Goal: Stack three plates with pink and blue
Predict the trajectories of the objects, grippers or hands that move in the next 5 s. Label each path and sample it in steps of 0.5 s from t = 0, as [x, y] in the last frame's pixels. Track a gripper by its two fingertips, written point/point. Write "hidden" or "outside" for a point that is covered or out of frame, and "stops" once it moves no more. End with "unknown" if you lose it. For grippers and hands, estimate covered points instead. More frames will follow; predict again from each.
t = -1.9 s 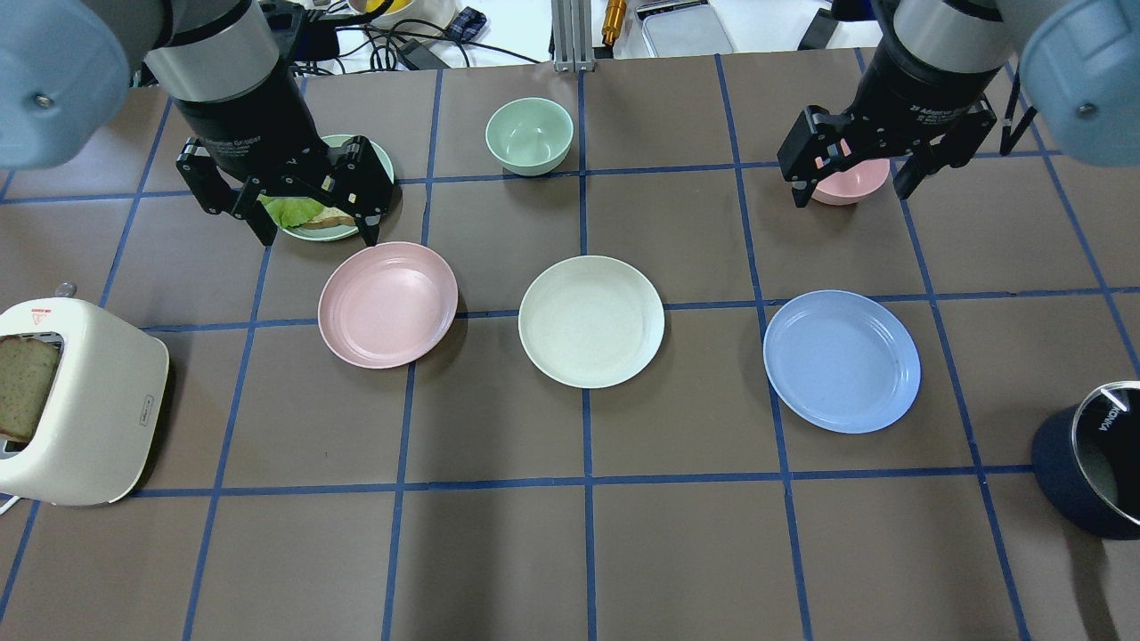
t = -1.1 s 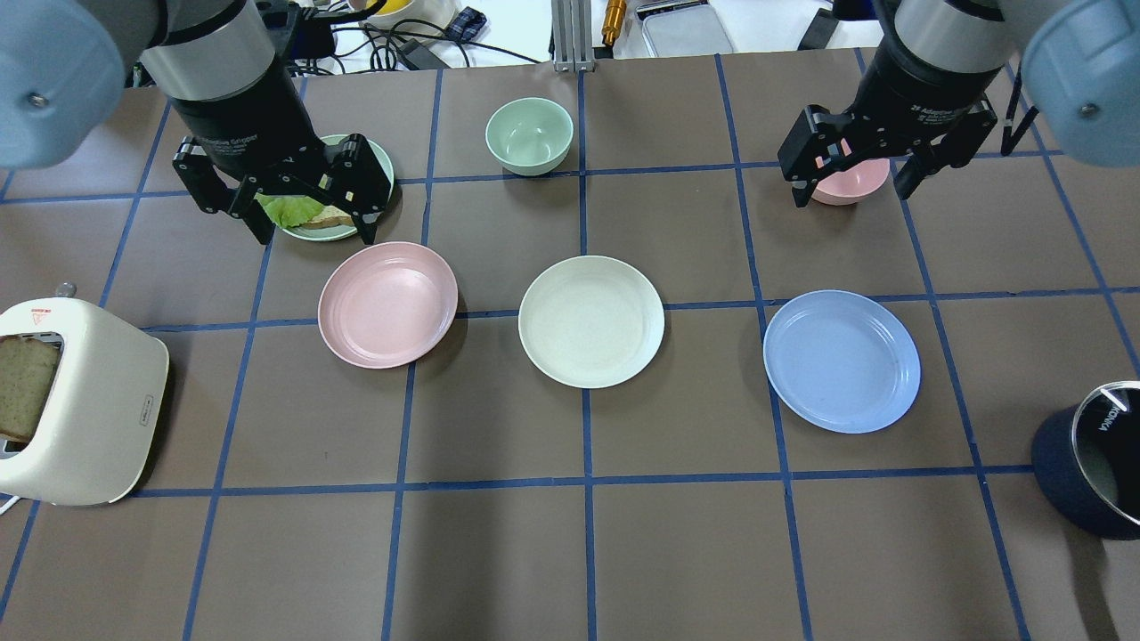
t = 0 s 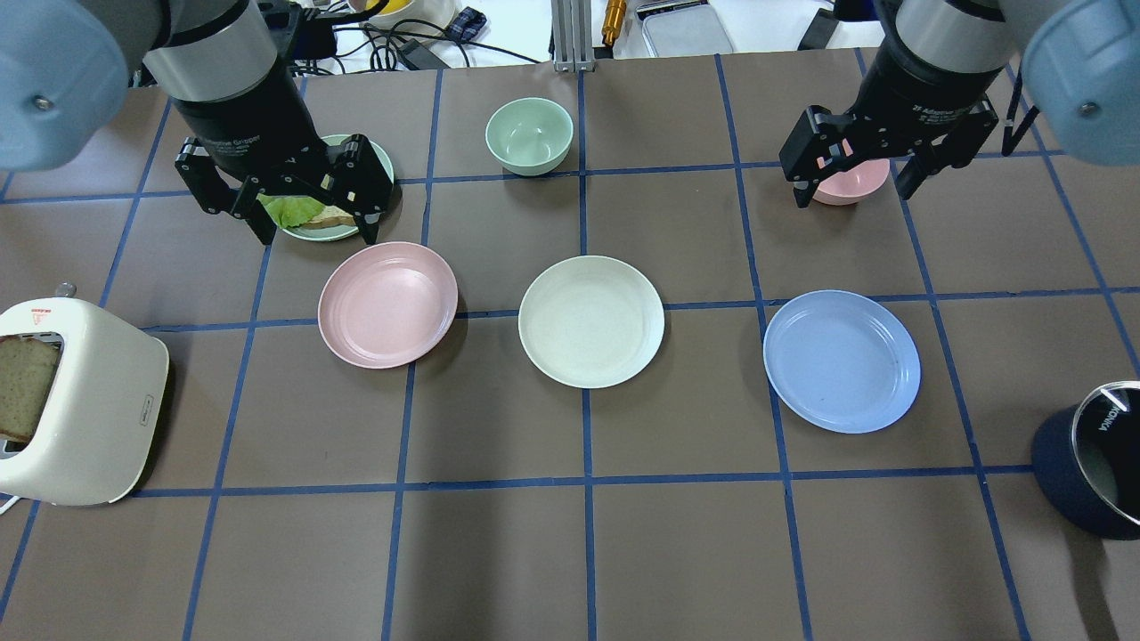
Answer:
pink plate: [388, 304] [388, 304] [388, 304] [388, 304] [388, 304] [388, 304] [394, 302] [423, 286] [466, 276] [543, 301] [576, 309]
robot's left gripper: [276, 239]/[370, 238] [276, 237]/[370, 235] [297, 235]/[388, 229] [343, 236]/[421, 229] [387, 263]/[451, 258] [428, 284]/[477, 284] [444, 287]/[467, 288] [460, 275]/[463, 275] [528, 251]/[532, 251] [613, 275]/[616, 274] [648, 286]/[651, 286]
robot's right gripper: [803, 198]/[897, 191] [803, 200]/[896, 194] [802, 202]/[895, 196] [805, 201]/[898, 195] [807, 200]/[900, 194] [808, 208]/[899, 202] [833, 255]/[915, 257] [869, 301]/[944, 305] [890, 326]/[958, 331] [875, 349]/[934, 352] [890, 363]/[905, 364]

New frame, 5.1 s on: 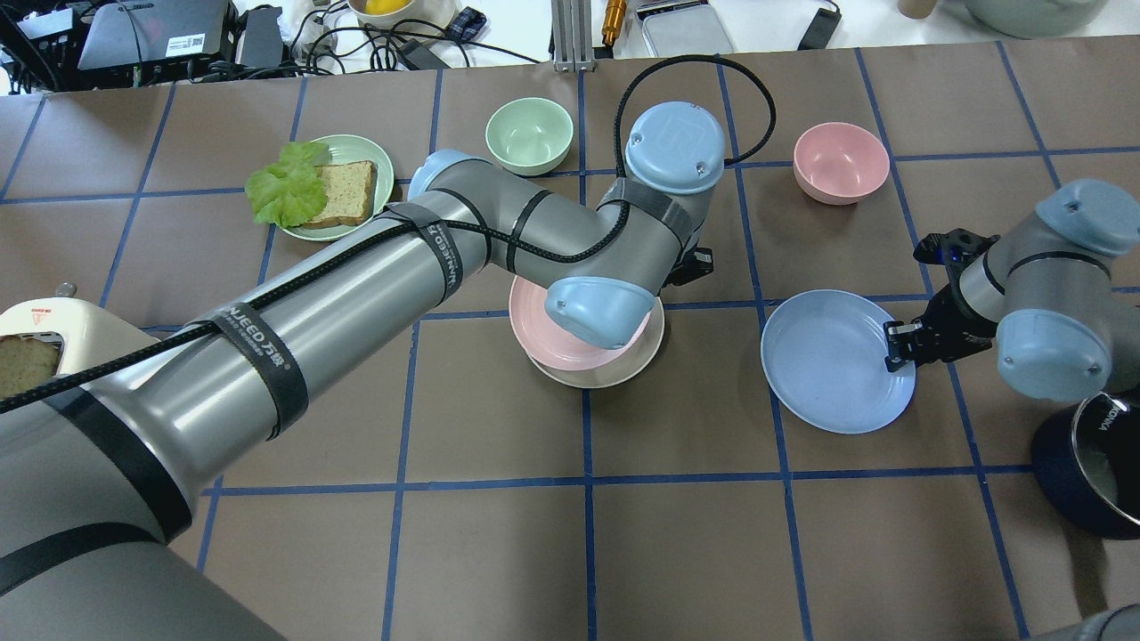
blue plate: [837, 361] [842, 351] [847, 329] [823, 293] [745, 275] [655, 270] [601, 274] [592, 290] [591, 314] stops
robot's left gripper: [649, 288]/[652, 288] [629, 281]/[661, 279] [543, 212]/[611, 206] [453, 194]/[529, 184] [385, 231]/[473, 218] [337, 227]/[424, 226] [332, 226]/[419, 224] [329, 225]/[417, 222] [319, 222]/[407, 220] [302, 221]/[392, 218] [301, 218]/[390, 216]
robot's right gripper: [892, 363]/[905, 364] [904, 349]/[915, 350] [924, 323]/[928, 324] [905, 288]/[909, 288] [815, 260]/[819, 261] [724, 266]/[728, 267] [665, 291]/[668, 292] [658, 305]/[661, 306] [658, 298]/[680, 305] [686, 251]/[753, 263] [713, 213]/[793, 218]

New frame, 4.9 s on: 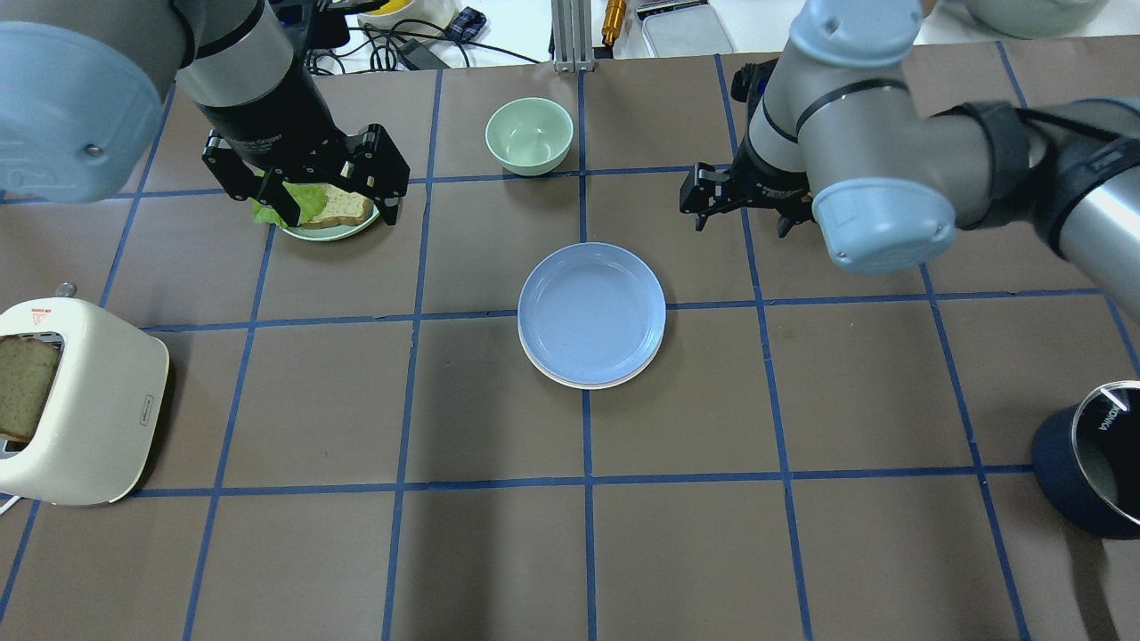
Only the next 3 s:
robot's right gripper: [705, 222]/[780, 229] [756, 207]/[846, 207] [776, 206]/[870, 205] [781, 210]/[874, 205] [793, 210]/[888, 205] stops

